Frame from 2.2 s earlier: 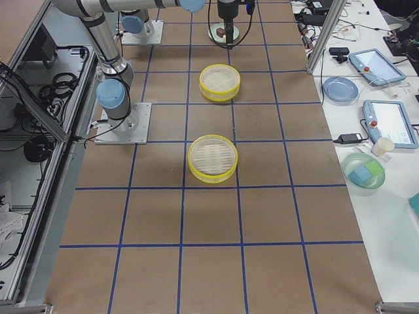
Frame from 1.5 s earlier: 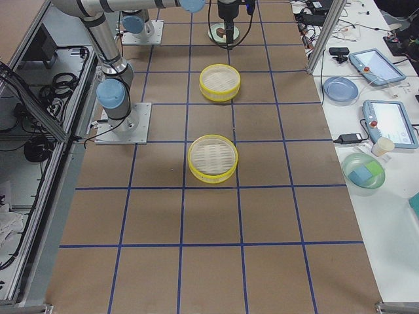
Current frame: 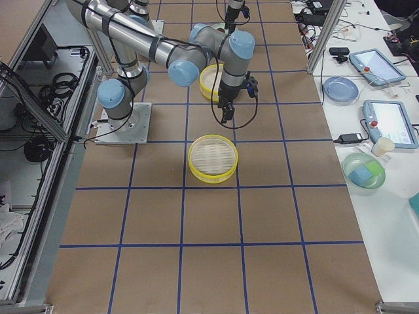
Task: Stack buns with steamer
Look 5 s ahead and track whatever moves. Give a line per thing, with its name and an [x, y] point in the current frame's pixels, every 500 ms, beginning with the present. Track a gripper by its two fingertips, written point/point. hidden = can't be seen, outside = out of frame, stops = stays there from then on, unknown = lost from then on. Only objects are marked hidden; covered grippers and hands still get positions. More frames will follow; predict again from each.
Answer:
yellow steamer tray: [213, 159] [213, 159] [213, 159] [213, 159] [215, 155] [218, 151] [220, 144] [223, 127] [227, 102] [226, 90] [225, 82]
white bun: hidden hidden hidden [233, 29] [229, 42] [225, 54] [223, 66] [223, 72] hidden hidden hidden
robot's left gripper: [226, 30]/[229, 38] [226, 33]/[229, 40] [227, 36]/[228, 39] [232, 29]/[233, 30] [231, 34]/[232, 34] [225, 50]/[225, 50] [222, 67]/[223, 69] [220, 65]/[224, 74] [222, 59]/[226, 68] [232, 31]/[235, 40] [230, 14]/[233, 22]
robot's right gripper: [221, 101]/[224, 115] [224, 133]/[228, 148] [226, 157]/[229, 171] [223, 167]/[226, 180] [224, 173]/[224, 175] [225, 171]/[226, 172] [228, 160]/[228, 162] [229, 137]/[230, 138] [232, 116]/[233, 118] [230, 102]/[230, 103] [224, 84]/[224, 85]

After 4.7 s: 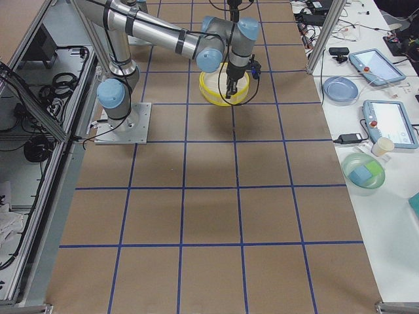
yellow steamer tray: [225, 84] [225, 81] [224, 78] [223, 74] [222, 74] stops
robot's left gripper: [233, 19]/[235, 27] [228, 17]/[230, 24] [225, 22]/[228, 29] [221, 28]/[224, 36] [220, 29]/[223, 36] [223, 32]/[223, 34] [228, 24]/[229, 25] [228, 13]/[228, 13] [223, 15]/[223, 16] [220, 30]/[221, 30] [221, 49]/[222, 50]
robot's right gripper: [227, 94]/[227, 95] [223, 81]/[223, 82] [224, 82]/[224, 83] [224, 83]/[224, 84] [221, 84]/[221, 85] [220, 84]/[220, 85] [220, 84]/[220, 85] [227, 73]/[228, 82] [233, 49]/[233, 61] [236, 25]/[237, 38] [234, 23]/[234, 36]

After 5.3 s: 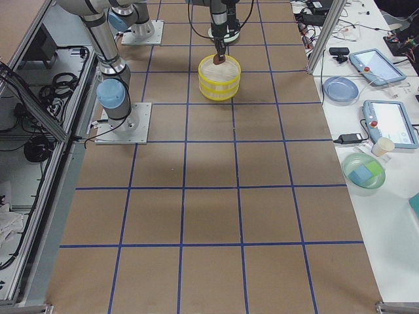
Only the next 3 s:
robot's left gripper: [221, 58]/[221, 58] [219, 56]/[223, 62] [222, 49]/[226, 55] [230, 24]/[234, 30] outside outside outside

